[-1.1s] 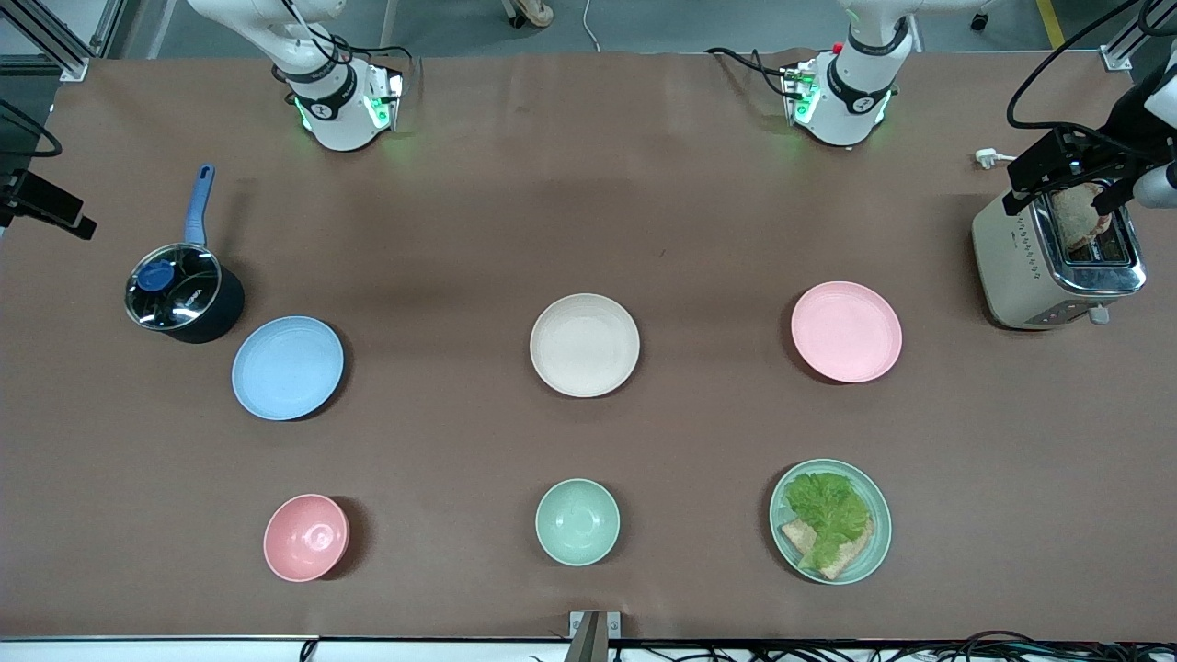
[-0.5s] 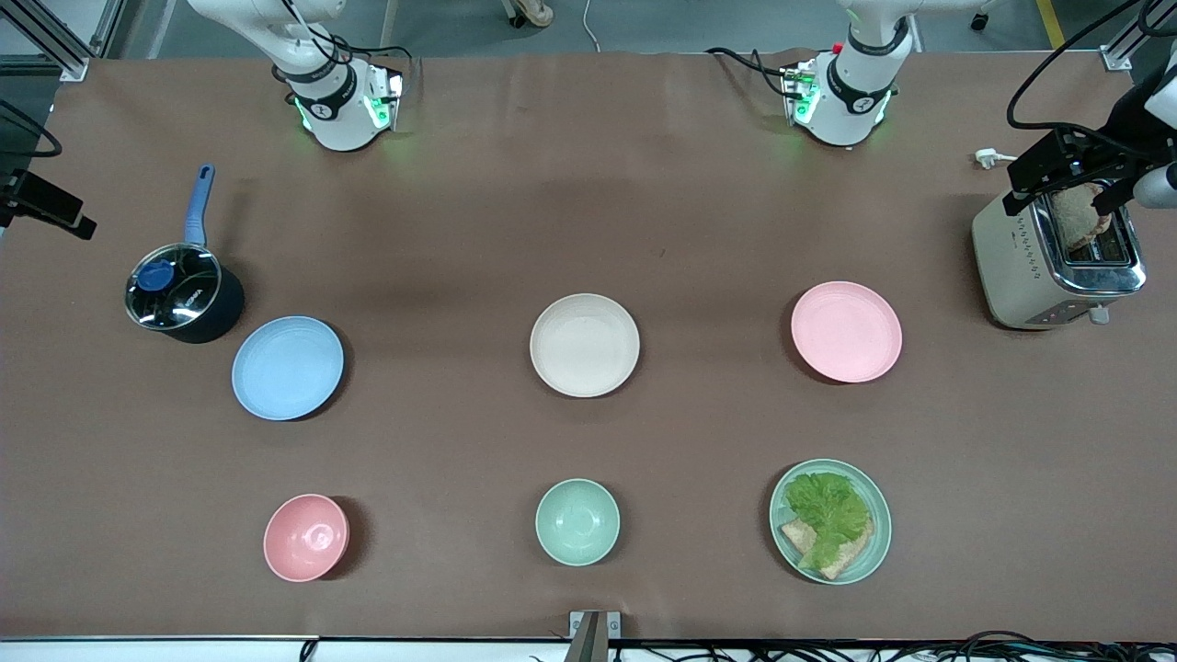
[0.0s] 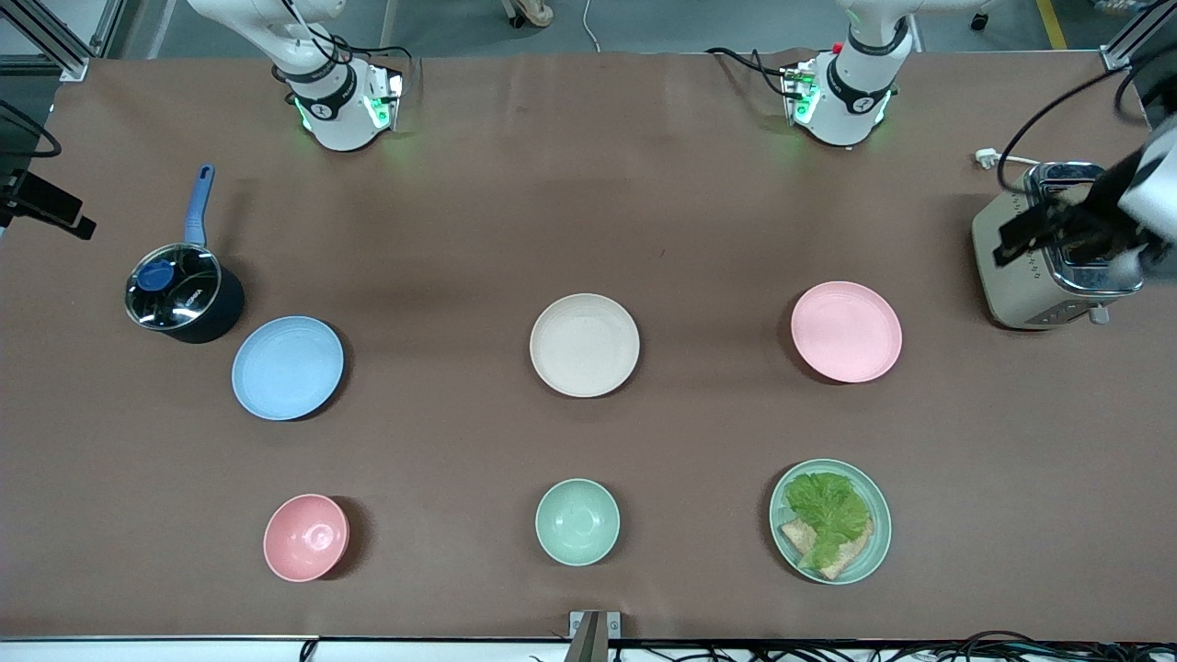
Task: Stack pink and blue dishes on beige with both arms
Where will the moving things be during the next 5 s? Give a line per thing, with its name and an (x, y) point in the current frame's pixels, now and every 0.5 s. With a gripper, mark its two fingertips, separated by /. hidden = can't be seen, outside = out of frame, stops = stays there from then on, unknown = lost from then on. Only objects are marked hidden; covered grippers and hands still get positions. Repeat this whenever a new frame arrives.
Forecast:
pink plate: (846, 331) (846, 331) (846, 331) (846, 331) (835, 334) (766, 340) (644, 337) (591, 338) stops
blue plate: (287, 368) (287, 368) (287, 368) (287, 368) (287, 368) (289, 367) (283, 362) (295, 359) (384, 350) (489, 329) (570, 327)
robot's left gripper: (997, 263)/(1068, 263) (919, 321)/(974, 329) (888, 342)/(929, 351) (883, 338)/(910, 345) (893, 345)/(896, 346) (822, 342)/(824, 342) (687, 332)/(689, 332) (636, 325)/(638, 325) (627, 338)/(647, 336) (719, 367)/(769, 358) (901, 363)/(967, 355)
robot's right gripper: (14, 220)/(91, 232) (17, 243)/(90, 255) (104, 332)/(161, 337) (171, 364)/(215, 362) (219, 366)/(253, 360) (246, 360)/(254, 359) (243, 363)/(245, 363) (226, 353)/(228, 353) (323, 342)/(325, 342) (431, 314)/(433, 315) (517, 310)/(519, 311)

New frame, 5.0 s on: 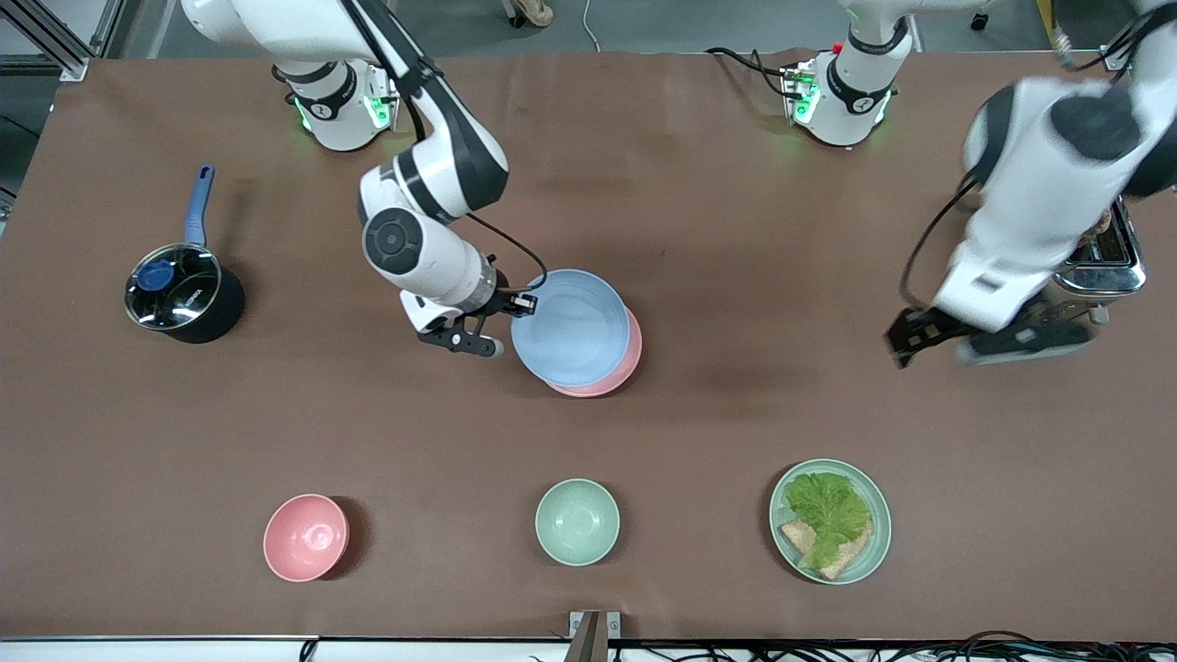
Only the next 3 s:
robot's left gripper: (901, 363)/(967, 355) (981, 240)/(1062, 231) (1018, 189)/(1098, 185) (1039, 212)/(1123, 208) (1036, 206)/(1119, 201) (1027, 201)/(1111, 202) (1027, 201)/(1111, 201)
robot's right gripper: (517, 310)/(519, 311) (531, 316)/(533, 316) (519, 317)/(536, 320) (360, 317)/(415, 333) (177, 279)/(234, 306) outside/(41, 248) outside/(67, 249)

